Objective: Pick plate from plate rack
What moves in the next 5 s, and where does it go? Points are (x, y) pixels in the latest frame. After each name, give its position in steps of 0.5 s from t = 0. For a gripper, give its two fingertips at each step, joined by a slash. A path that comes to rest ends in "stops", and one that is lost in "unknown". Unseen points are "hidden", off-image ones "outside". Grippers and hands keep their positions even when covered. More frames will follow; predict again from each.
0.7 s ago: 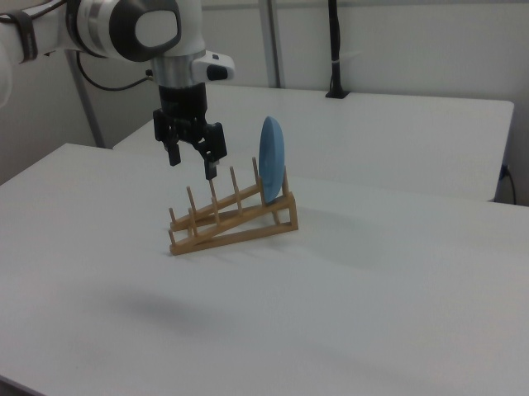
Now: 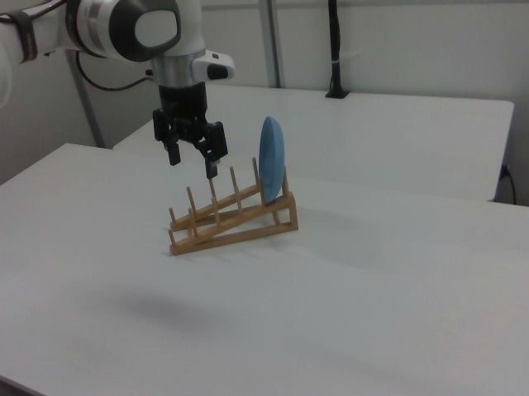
blue plate: (272, 160) (272, 160) (272, 160) (272, 160) (272, 159) (268, 130) (265, 102) (260, 81) (228, 169) (196, 257) (186, 292)
black robot gripper: (175, 164)/(212, 177) (214, 129)/(252, 129) (239, 123)/(272, 118) (257, 134)/(280, 128) (274, 143)/(287, 136) (274, 124)/(284, 119) (274, 106)/(281, 102) (272, 93)/(277, 91) (250, 177)/(255, 178) (228, 260)/(233, 265) (218, 278)/(232, 287)

